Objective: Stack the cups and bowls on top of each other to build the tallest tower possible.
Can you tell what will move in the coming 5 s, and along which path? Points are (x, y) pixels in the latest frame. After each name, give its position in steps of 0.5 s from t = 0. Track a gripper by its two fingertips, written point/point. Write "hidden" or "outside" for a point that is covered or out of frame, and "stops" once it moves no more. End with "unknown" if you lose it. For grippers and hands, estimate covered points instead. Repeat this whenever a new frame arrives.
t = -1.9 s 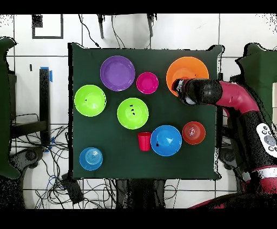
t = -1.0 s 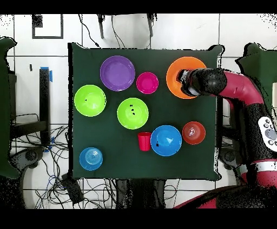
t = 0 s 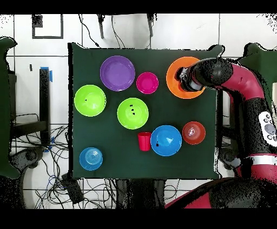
red plastic cup: (186, 80) (180, 80) (179, 81) (179, 82) (181, 81) (185, 81) (187, 81) (188, 83) stops
gripper: (180, 80)/(180, 80) (172, 80)/(172, 80) (170, 82)/(170, 82) (171, 83)/(171, 83) (174, 81)/(174, 81) (179, 78)/(179, 78) (181, 78)/(181, 78) (182, 79)/(182, 79) stops

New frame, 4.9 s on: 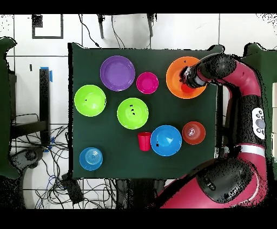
red plastic cup: (188, 84) (188, 85) (188, 85) (187, 85) (185, 84) (181, 81) (179, 78) (180, 78) (187, 79) (197, 82) (200, 82)
gripper: (182, 81)/(182, 81) (180, 79)/(185, 83) (179, 79)/(185, 83) (180, 78)/(186, 83) (180, 76)/(186, 81) (174, 74)/(180, 78) (169, 72)/(176, 76) (174, 74)/(174, 74) (178, 76)/(178, 76) (190, 79)/(190, 79) (193, 79)/(193, 79)

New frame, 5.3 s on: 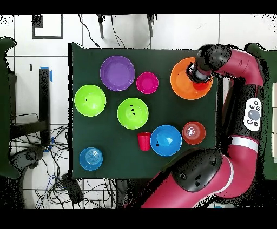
red plastic cup: (200, 82) (199, 82) (197, 81) (195, 80) (193, 80) (193, 80) (193, 80) (193, 80) (193, 80) (191, 77) (191, 76)
gripper: (193, 79)/(193, 79) (192, 78)/(192, 78) (190, 78)/(190, 78) (187, 77)/(187, 77) (185, 76)/(185, 76) (185, 76)/(185, 76) (185, 76)/(185, 76) (185, 76)/(185, 76) (185, 76)/(185, 76) (181, 74)/(188, 78) (181, 74)/(188, 78)

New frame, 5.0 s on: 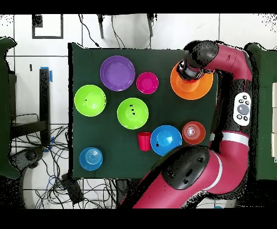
gripper: (181, 74)/(188, 78) (182, 74)/(189, 78) (187, 69)/(195, 73) (194, 66)/(202, 70) (187, 63)/(196, 67) (176, 69)/(184, 73) (174, 76)/(182, 80) (176, 74)/(184, 78) (178, 72)/(186, 76) (178, 72)/(186, 76) (179, 70)/(187, 74)

